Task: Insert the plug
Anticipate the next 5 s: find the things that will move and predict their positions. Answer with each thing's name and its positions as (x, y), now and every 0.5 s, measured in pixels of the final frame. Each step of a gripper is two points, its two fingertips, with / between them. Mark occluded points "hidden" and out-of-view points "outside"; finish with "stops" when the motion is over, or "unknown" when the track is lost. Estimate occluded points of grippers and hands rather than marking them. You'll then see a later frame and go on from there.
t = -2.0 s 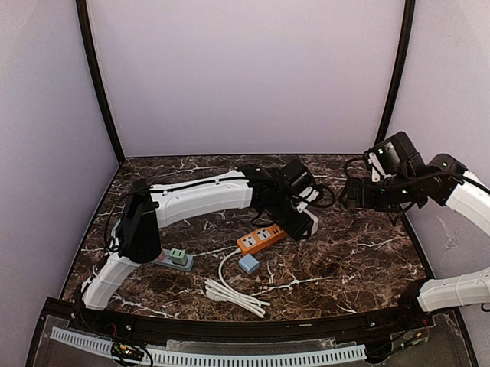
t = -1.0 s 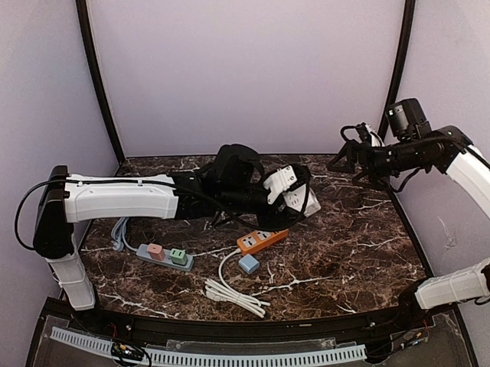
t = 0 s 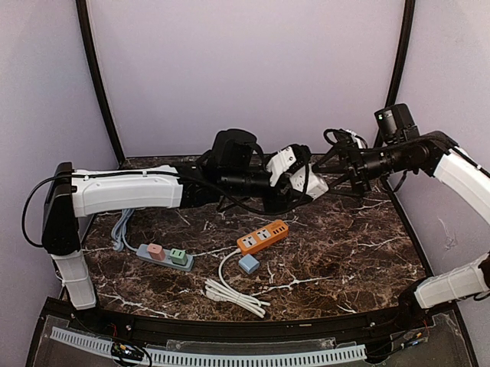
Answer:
white cube socket adapter: (310, 183) (312, 184) (317, 187) (320, 190) (320, 192) (321, 194) (323, 196) (322, 196) (302, 200) (276, 203) (258, 216)
robot's left gripper: (304, 181)/(310, 199) (306, 181)/(313, 200) (311, 183)/(317, 202) (314, 186)/(319, 205) (314, 187)/(319, 206) (310, 181)/(320, 214) (278, 172)/(298, 201) (223, 170)/(254, 177) (182, 187)/(215, 186) (170, 180)/(202, 177) (164, 180)/(196, 185)
robot's right gripper: (313, 169)/(326, 190) (310, 174)/(324, 194) (309, 176)/(322, 193) (311, 181)/(323, 196) (312, 186)/(322, 196) (313, 189)/(323, 199) (316, 190)/(328, 198) (315, 190)/(328, 198) (294, 196)/(308, 200) (267, 200)/(283, 203) (248, 216)/(266, 216)

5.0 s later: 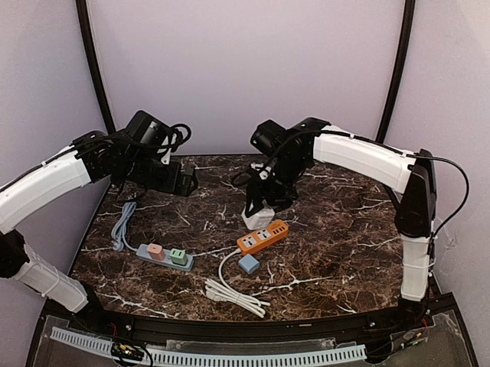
white cube socket adapter: (258, 216) (262, 219) (266, 222) (266, 225) stops
robot's left gripper: (165, 180)/(196, 185) (167, 185)/(198, 190) (165, 186)/(195, 188) (165, 187)/(196, 188) (165, 187)/(196, 188) (165, 187)/(196, 188) (165, 187)/(196, 188) (166, 188)/(197, 189) (170, 188)/(201, 191) (176, 185)/(206, 188) (176, 185)/(207, 188)
robot's right gripper: (248, 215)/(266, 215) (254, 220)/(270, 216) (259, 224)/(273, 217) (259, 228)/(273, 220) (259, 230)/(272, 222) (259, 229)/(273, 221) (259, 229)/(273, 222) (260, 229)/(274, 221) (258, 229)/(272, 222) stops

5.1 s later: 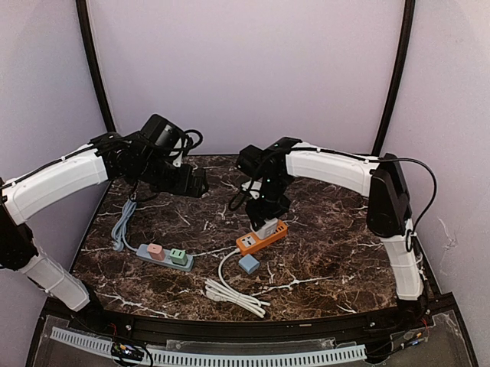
white cube socket adapter: (264, 227) (264, 229) (265, 231) (275, 232) (280, 232) stops
orange power strip: (262, 238) (263, 238) (263, 239) (273, 240) (278, 241) stops
robot's left gripper: (176, 186)/(207, 188) (175, 185)/(205, 187) (173, 185)/(204, 188) (173, 188)/(204, 189) (174, 186)/(205, 187) (175, 183)/(205, 187) (177, 183)/(207, 189) (176, 177)/(207, 183) (175, 175)/(206, 182) (182, 180)/(210, 188) (216, 218)/(236, 236)
robot's right gripper: (256, 231)/(271, 223) (255, 234)/(271, 227) (259, 235)/(274, 227) (277, 237)/(293, 230) (275, 236)/(291, 230) (275, 235)/(291, 230) (274, 236)/(290, 230) (274, 235)/(289, 229) (274, 234)/(290, 228) (273, 231)/(299, 222) (280, 207)/(307, 201)

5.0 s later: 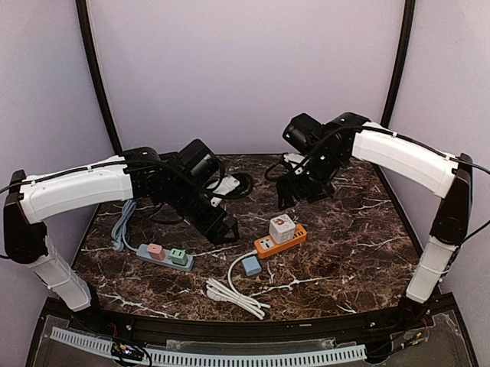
small blue charger plug: (251, 265) (251, 266) (252, 267) (252, 267) (251, 268) (251, 268) (252, 267) (253, 266) (255, 257) (260, 240) (300, 223)
robot's left gripper: (218, 221)/(237, 239) (238, 248)/(248, 265) (246, 256)/(254, 270) (250, 255)/(257, 266) (248, 257)/(255, 268) (247, 260)/(253, 272) (249, 258)/(254, 269) (249, 259)/(254, 267) (250, 254)/(256, 262) (252, 232)/(260, 237) (260, 201)/(268, 197)
robot's right gripper: (281, 208)/(308, 202) (295, 213)/(322, 207) (301, 212)/(328, 206) (302, 214)/(330, 207) (305, 216)/(332, 209) (305, 216)/(332, 208) (305, 216)/(332, 208) (306, 215)/(333, 208) (307, 202)/(334, 194) (304, 186)/(327, 175) (294, 193)/(309, 181)

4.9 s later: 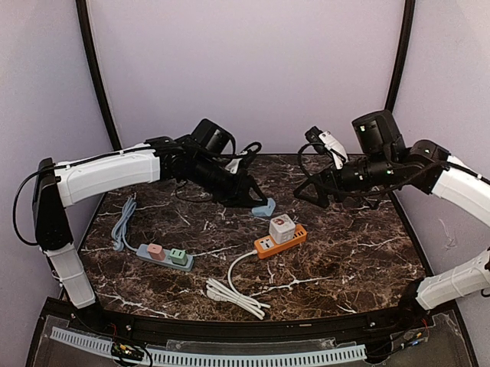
small blue charger plug: (264, 208) (397, 264) hidden hidden (427, 282) (427, 282) (427, 282) (427, 282) (427, 282) (427, 282) hidden
robot's left gripper: (256, 206)/(264, 204) (267, 193)/(270, 189) (249, 206)/(260, 200) (235, 204)/(258, 198) (224, 204)/(246, 199) (215, 208)/(236, 203) (220, 203)/(240, 198) (224, 204)/(242, 199) (224, 205)/(242, 201) (223, 210)/(240, 206) (218, 206)/(234, 203)
robot's right gripper: (295, 193)/(312, 181) (297, 204)/(306, 180) (309, 184)/(334, 170) (343, 201)/(375, 205) (382, 239)/(411, 253) (400, 229)/(424, 246) (420, 246)/(440, 267) (430, 259)/(441, 277) (432, 245)/(441, 265) (431, 238)/(448, 260) (411, 235)/(433, 253)

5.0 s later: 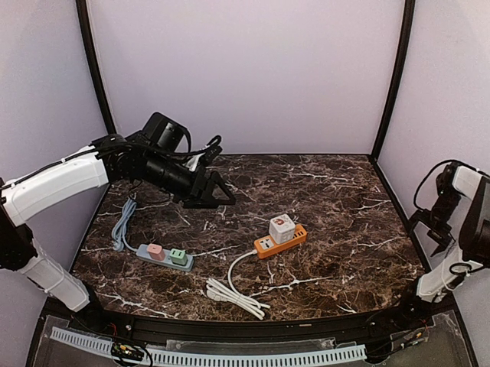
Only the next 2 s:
robot's left gripper: (218, 206)/(234, 202) (213, 212)/(227, 209) (200, 211)/(214, 211) (164, 185)/(190, 188) (140, 169)/(170, 172)
robot's right gripper: (410, 237)/(432, 255) (409, 243)/(434, 258) (403, 231)/(427, 249) (399, 155)/(413, 181) (407, 120)/(415, 143)

